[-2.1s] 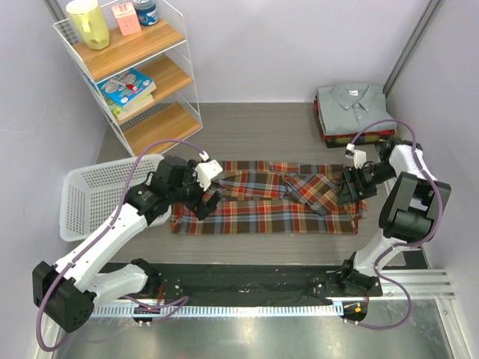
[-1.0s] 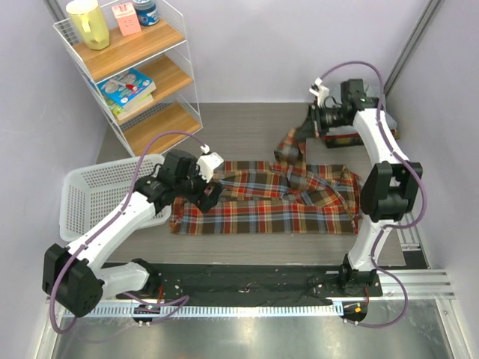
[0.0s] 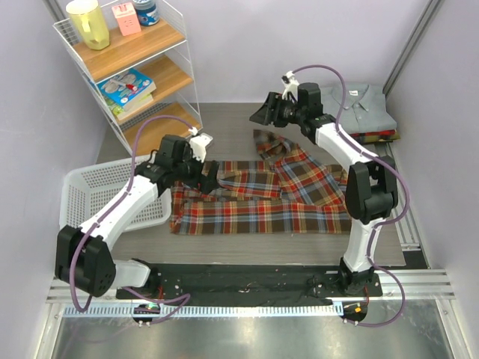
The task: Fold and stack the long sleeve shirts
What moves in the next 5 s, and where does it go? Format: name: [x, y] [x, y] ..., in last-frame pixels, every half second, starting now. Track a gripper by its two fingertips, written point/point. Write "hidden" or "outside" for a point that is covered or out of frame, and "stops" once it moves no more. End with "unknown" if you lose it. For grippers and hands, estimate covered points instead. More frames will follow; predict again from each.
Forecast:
robot's left gripper: [197, 173]/[217, 185] [200, 164]/[220, 175] [200, 167]/[219, 178] [195, 164]/[215, 175] [189, 166]/[209, 178] [189, 167]/[209, 179] [189, 169]/[209, 180] [189, 167]/[210, 178] stops
robot's right gripper: [252, 118]/[263, 119] [285, 117]/[296, 114] [277, 144]/[288, 140] [283, 151]/[283, 151] [272, 209]/[280, 198] [271, 177]/[280, 173] [264, 178]/[273, 177] [260, 181]/[260, 181] [257, 184]/[266, 183] [261, 181]/[273, 182] [255, 179]/[259, 180]

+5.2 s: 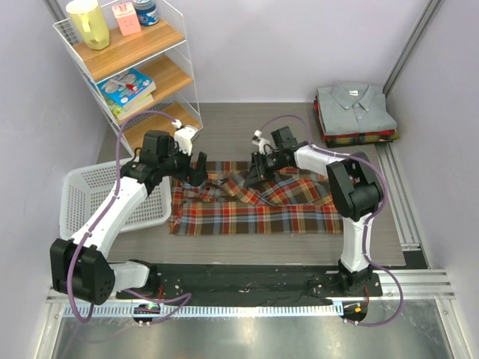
red plaid long sleeve shirt: [266, 197] [266, 197] [266, 197] [266, 203] [262, 217] [244, 215] [233, 207] [232, 205] [234, 200] [239, 192] [244, 185]
robot's left gripper: [186, 165]/[207, 176] [186, 168]/[206, 180] [211, 169]/[225, 184] [202, 181]/[216, 198] [214, 221]/[221, 243] [199, 195]/[214, 211] [195, 193]/[213, 207] [201, 205]/[210, 214] [209, 218]/[215, 224] [219, 204]/[228, 211] [217, 198]/[227, 203]
robot's right gripper: [244, 186]/[246, 186] [237, 201]/[243, 198] [308, 193]/[316, 193] [322, 204]/[332, 203] [320, 194]/[330, 192] [281, 174]/[288, 168] [267, 136]/[277, 129] [263, 171]/[268, 169] [267, 164]/[271, 163] [276, 146]/[283, 143] [267, 181]/[272, 179]

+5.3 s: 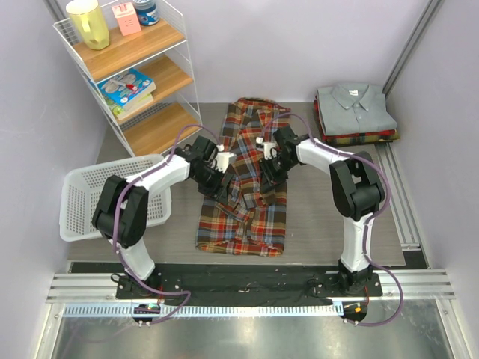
red plaid long sleeve shirt: [248, 179] [248, 179] [248, 179] [248, 179] [247, 180] [248, 178] [251, 174] stops
robot's left gripper: [217, 200]/[227, 204] [218, 204]/[226, 207] [219, 205]/[223, 207] [220, 208]/[220, 209] [213, 214]/[220, 217] [212, 207]/[220, 213] [221, 200]/[229, 205] [212, 182]/[218, 209] [211, 220]/[205, 246] [227, 202]/[223, 228] [228, 209]/[226, 216]
robot's right gripper: [261, 193]/[264, 192] [260, 196]/[263, 195] [260, 196]/[263, 195] [259, 196]/[263, 195] [256, 197]/[262, 196] [267, 192]/[273, 191] [270, 174]/[277, 172] [289, 181]/[298, 157] [292, 236]/[286, 211] [280, 226]/[274, 201] [279, 209]/[278, 203]

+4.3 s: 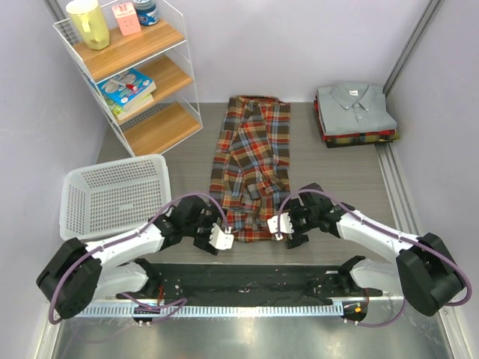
red plaid long sleeve shirt: [254, 171] [253, 168] [254, 176] [254, 182] [254, 176] [253, 161] [253, 159] [254, 159] [254, 159] [254, 167] [254, 177]
robot's left gripper: [221, 212]/[215, 238] [231, 199]/[229, 217] [226, 222]/[226, 223] [226, 240]/[226, 240] [227, 220]/[227, 221] [228, 174]/[228, 174] [229, 168]/[229, 169] [218, 133]/[223, 142] [213, 150]/[224, 157] [218, 180]/[227, 180] [214, 199]/[224, 202]
robot's right gripper: [288, 237]/[280, 212] [276, 213]/[273, 196] [282, 215]/[282, 215] [291, 232]/[291, 232] [290, 214]/[290, 213] [287, 175]/[287, 174] [285, 168]/[285, 166] [286, 142]/[298, 124] [284, 152]/[290, 150] [278, 184]/[282, 184] [283, 196]/[290, 195]

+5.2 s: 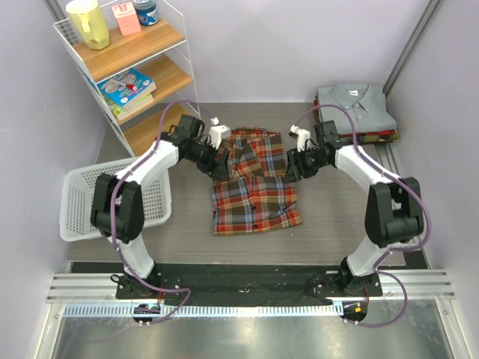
red plaid long sleeve shirt: [254, 182] [254, 182] [253, 182] [253, 182] [253, 182] [253, 182] [253, 182] [253, 182] [253, 182] [257, 168] [257, 167]
robot's left gripper: [220, 171]/[230, 180] [243, 174]/[252, 187] [251, 179]/[251, 179] [247, 175]/[247, 175] [232, 162]/[240, 171] [228, 177]/[234, 185] [239, 178]/[239, 178] [231, 169]/[235, 175] [228, 186]/[239, 195] [233, 186]/[243, 185] [242, 190]/[252, 191]
robot's right gripper: [285, 182]/[293, 179] [283, 178]/[292, 176] [280, 168]/[280, 168] [276, 169]/[279, 169] [279, 159]/[287, 157] [274, 182]/[279, 181] [275, 185]/[279, 184] [273, 186]/[278, 185] [266, 181]/[272, 179] [267, 200]/[272, 202] [257, 190]/[266, 194]

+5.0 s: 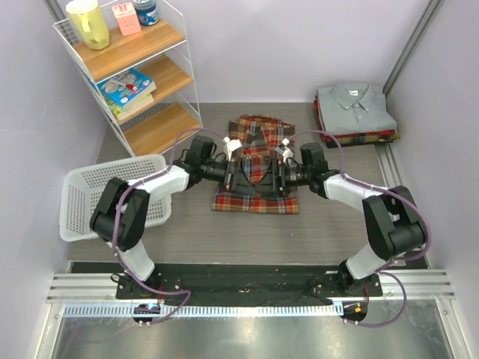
robot's left gripper: [247, 193]/[256, 193] [242, 206]/[248, 197] [230, 209]/[238, 201] [265, 183]/[271, 179] [263, 185]/[272, 178] [247, 162]/[259, 155] [239, 162]/[252, 158] [228, 162]/[240, 155] [208, 150]/[225, 159] [231, 198]/[232, 223] [249, 200]/[248, 214]
robot's right gripper: [253, 191]/[262, 195] [259, 196]/[265, 206] [272, 204]/[278, 214] [267, 164]/[274, 173] [265, 164]/[273, 175] [264, 155]/[273, 165] [264, 156]/[273, 163] [261, 162]/[269, 169] [275, 157]/[282, 160] [248, 167]/[250, 167] [250, 176]/[252, 176]

